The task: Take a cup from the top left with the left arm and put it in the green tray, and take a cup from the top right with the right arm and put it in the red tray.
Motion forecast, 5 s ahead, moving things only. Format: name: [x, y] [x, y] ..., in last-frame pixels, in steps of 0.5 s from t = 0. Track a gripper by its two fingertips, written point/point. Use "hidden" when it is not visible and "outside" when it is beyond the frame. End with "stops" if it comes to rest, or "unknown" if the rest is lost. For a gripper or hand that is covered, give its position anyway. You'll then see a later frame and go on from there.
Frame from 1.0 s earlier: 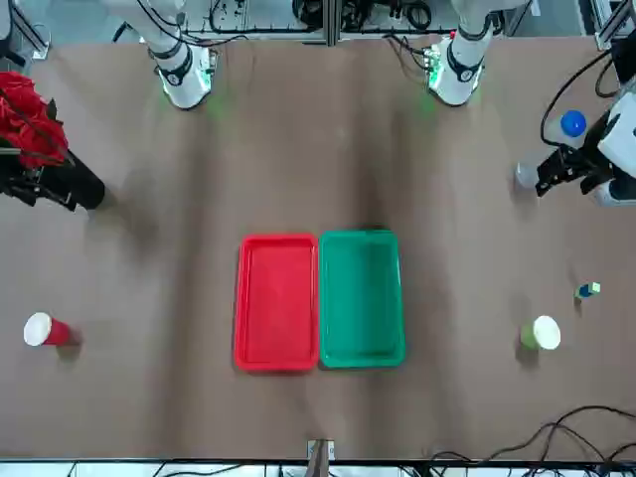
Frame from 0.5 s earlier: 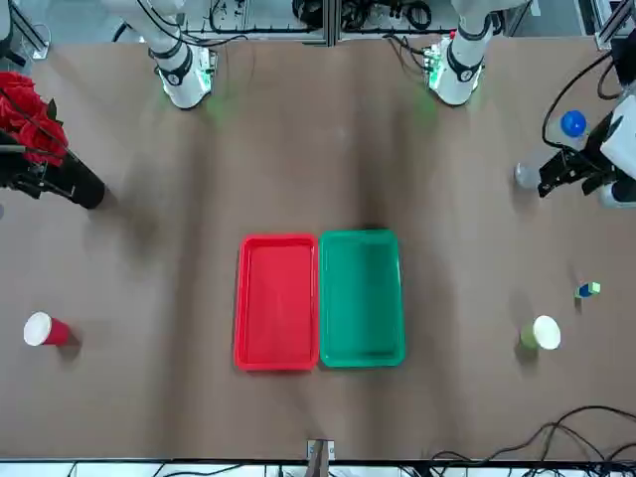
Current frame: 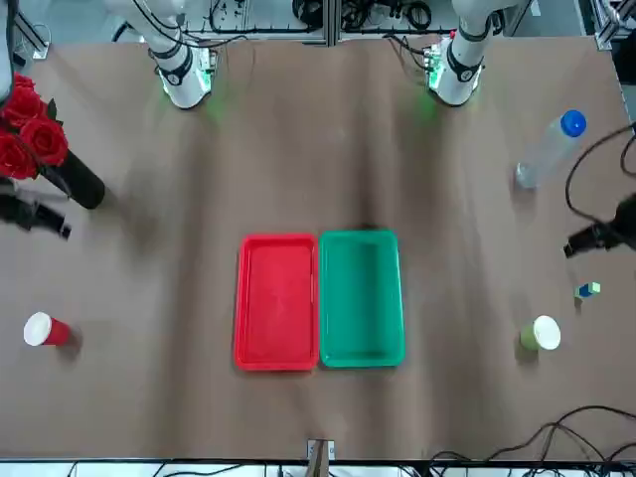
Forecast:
red paper cup: [47, 330] [47, 330] [50, 331] [54, 333] [58, 334] [98, 322] [179, 300] [246, 291] [258, 291] [263, 290] [267, 290]
left gripper: [68, 236]/[28, 229] [58, 293]/[24, 290] [58, 303]/[34, 308] [58, 312]/[44, 327] [58, 322]/[54, 345] [96, 310]/[90, 335] [178, 288]/[172, 314] [250, 281]/[243, 304] [263, 282]/[253, 305] [253, 303]/[232, 322] [238, 330]/[202, 343]
right gripper: [567, 253]/[606, 247] [553, 315]/[592, 316] [547, 318]/[578, 326] [542, 321]/[563, 337] [537, 324]/[549, 347] [528, 317]/[542, 340] [465, 295]/[485, 318] [394, 281]/[412, 301] [367, 281]/[386, 300] [385, 282]/[414, 298] [415, 282]/[456, 296]

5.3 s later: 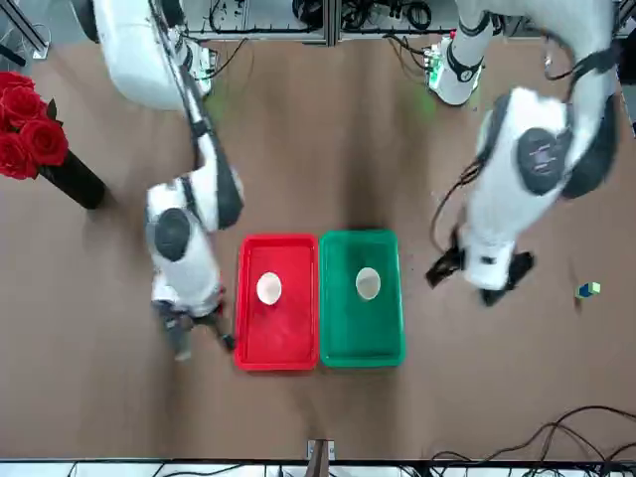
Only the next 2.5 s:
left gripper: [230, 346]/[184, 356] outside outside outside outside [51, 192]/[6, 186]
right gripper: [432, 282]/[481, 295] [481, 241]/[528, 245] [530, 200]/[575, 195] stops

